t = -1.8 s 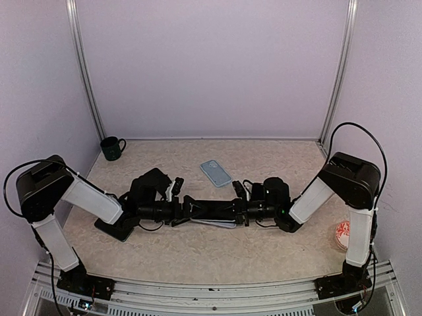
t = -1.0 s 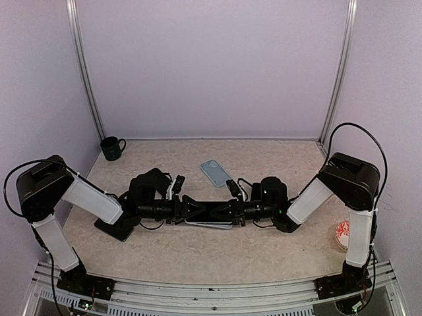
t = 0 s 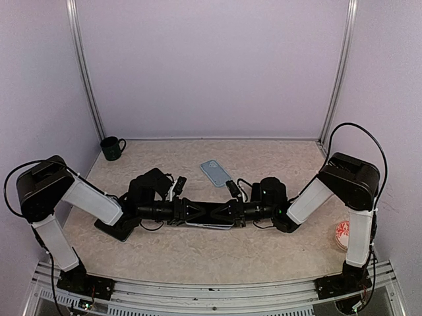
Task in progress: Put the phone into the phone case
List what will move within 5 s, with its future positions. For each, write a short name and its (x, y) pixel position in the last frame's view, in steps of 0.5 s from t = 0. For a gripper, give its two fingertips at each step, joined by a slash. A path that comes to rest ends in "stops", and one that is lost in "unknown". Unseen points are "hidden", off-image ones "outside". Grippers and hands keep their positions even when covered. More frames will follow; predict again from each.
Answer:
pale lavender phone case: (209, 217) (208, 218) (207, 218) (209, 217) (210, 214) (207, 213) (206, 209) (206, 207) (206, 208) (207, 210) (206, 212)
robot's left gripper: (200, 215)/(205, 212) (201, 216)/(204, 213) (202, 216)/(203, 214) (201, 214)/(203, 213) (202, 211)/(203, 210) (198, 212)/(199, 211) (196, 207)/(196, 207) (196, 206)/(196, 206) (197, 207)/(196, 207) stops
robot's right gripper: (211, 215)/(212, 218) (210, 216)/(213, 219) (210, 216)/(213, 220) (213, 213)/(219, 218) (226, 209)/(234, 211) (235, 209)/(241, 210) (234, 211)/(236, 211) (233, 208)/(232, 208) (232, 208)/(231, 208) (231, 210)/(231, 210) (230, 212)/(230, 212)

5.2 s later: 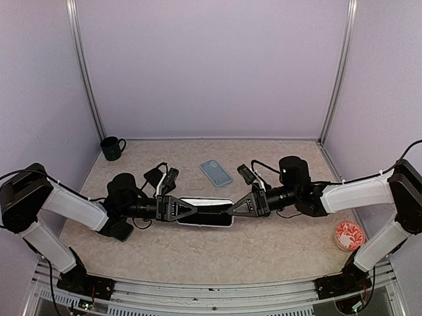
robot's right gripper: (228, 212)/(228, 212) (228, 211)/(228, 211) (227, 211)/(229, 212) (225, 216)/(226, 216) (222, 220)/(223, 220) (220, 216)/(221, 217) (220, 217)/(220, 217) (221, 212)/(225, 212) (222, 210)/(225, 210) (223, 210)/(224, 210) (226, 209)/(234, 203)

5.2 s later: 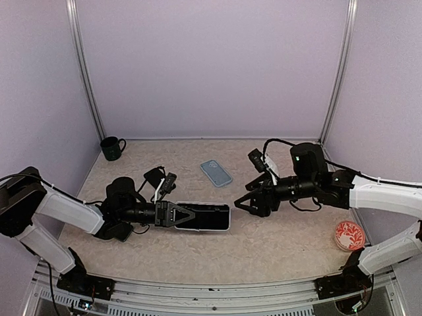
black smartphone: (203, 216) (207, 217) (210, 219) (211, 221) (212, 223) stops
pale lavender phone case: (203, 217) (207, 218) (210, 219) (211, 222) (212, 223) stops
robot's left gripper: (194, 215)/(194, 215) (198, 216)/(199, 215) (202, 218)/(203, 218) (204, 218)/(204, 218) (204, 221)/(205, 221) stops
robot's right gripper: (235, 204)/(246, 188) (233, 226)/(241, 198) (226, 237)/(234, 205) (222, 238)/(229, 206) (217, 243)/(223, 211) (210, 242)/(217, 210) (205, 238)/(213, 207) (203, 237)/(210, 209) (203, 239)/(210, 208) (212, 242)/(219, 212) (214, 238)/(219, 215)

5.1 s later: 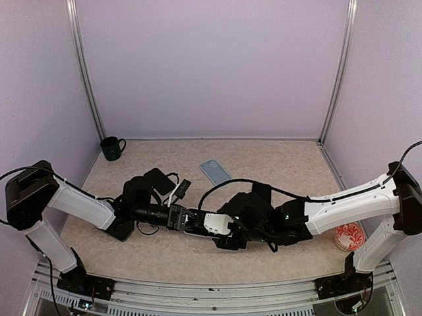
black smartphone: (211, 225) (214, 227) (216, 227) (219, 228) (221, 228) (221, 228) (220, 226) (221, 224) (225, 213) (227, 207) (210, 197)
pale lavender phone case: (211, 226) (214, 227) (216, 228) (219, 228) (221, 228) (221, 228) (220, 226) (221, 224) (225, 213) (227, 207) (210, 198)
robot's left gripper: (203, 223)/(204, 222) (202, 216)/(205, 215) (192, 212)/(196, 210) (192, 215)/(198, 214) (193, 218)/(200, 217) (196, 221)/(202, 220) (200, 220)/(201, 220) (191, 217)/(199, 215) (180, 212)/(192, 208) (171, 209)/(186, 204) (151, 199)/(166, 189)
robot's right gripper: (214, 238)/(219, 214) (217, 240)/(221, 216) (219, 239)/(224, 215) (221, 240)/(226, 217) (223, 239)/(229, 217) (223, 239)/(229, 217) (223, 238)/(229, 217) (223, 234)/(230, 213) (229, 221)/(240, 202) (228, 220)/(239, 202) (211, 210)/(223, 192)

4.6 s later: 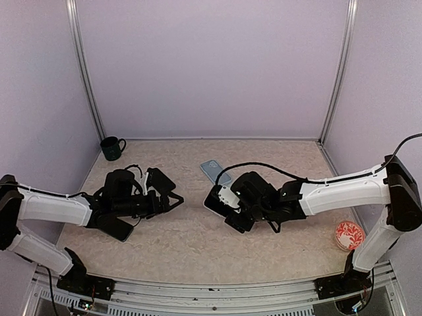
black smartphone: (227, 205) (205, 195) (186, 184) (177, 186) (171, 190) (169, 190) (162, 187) (141, 173) (132, 193) (133, 187) (134, 187)
pale lavender phone case: (227, 206) (205, 196) (186, 185) (177, 187) (171, 191) (169, 191) (162, 188) (140, 173) (131, 194) (133, 188) (133, 188)
robot's left gripper: (167, 206)/(182, 200) (148, 199)/(163, 190) (143, 200)/(157, 189) (152, 195)/(162, 186) (162, 191)/(168, 186) (163, 188)/(165, 187) (151, 185)/(153, 183) (129, 167)/(131, 166) (123, 186)/(125, 184) (127, 180)/(129, 179) (127, 180)/(129, 178)
robot's right gripper: (227, 220)/(238, 201) (206, 207)/(219, 190) (186, 195)/(200, 180) (176, 202)/(190, 188) (172, 205)/(187, 191) (168, 205)/(184, 192) (163, 204)/(184, 185) (174, 199)/(194, 181) (172, 197)/(190, 179) (160, 187)/(177, 172) (162, 198)/(178, 183)

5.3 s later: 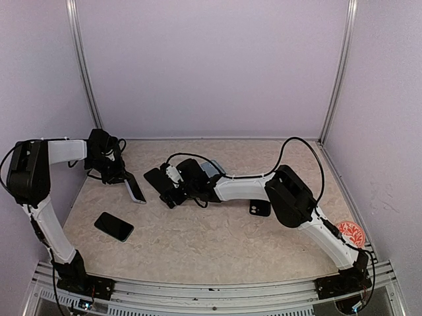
robot's left gripper: (127, 180)/(130, 178) (124, 185)/(130, 181) (121, 191)/(129, 186) (121, 185)/(130, 179) (113, 181)/(128, 172) (116, 192)/(131, 184) (124, 184)/(139, 176) (126, 183)/(145, 179) (124, 185)/(147, 182) (124, 195)/(147, 194) (126, 197)/(145, 196)
robot's right gripper: (162, 198)/(179, 184) (162, 194)/(178, 182) (162, 195)/(179, 182) (171, 200)/(188, 187) (180, 204)/(197, 190) (184, 201)/(202, 187) (192, 203)/(211, 190) stops

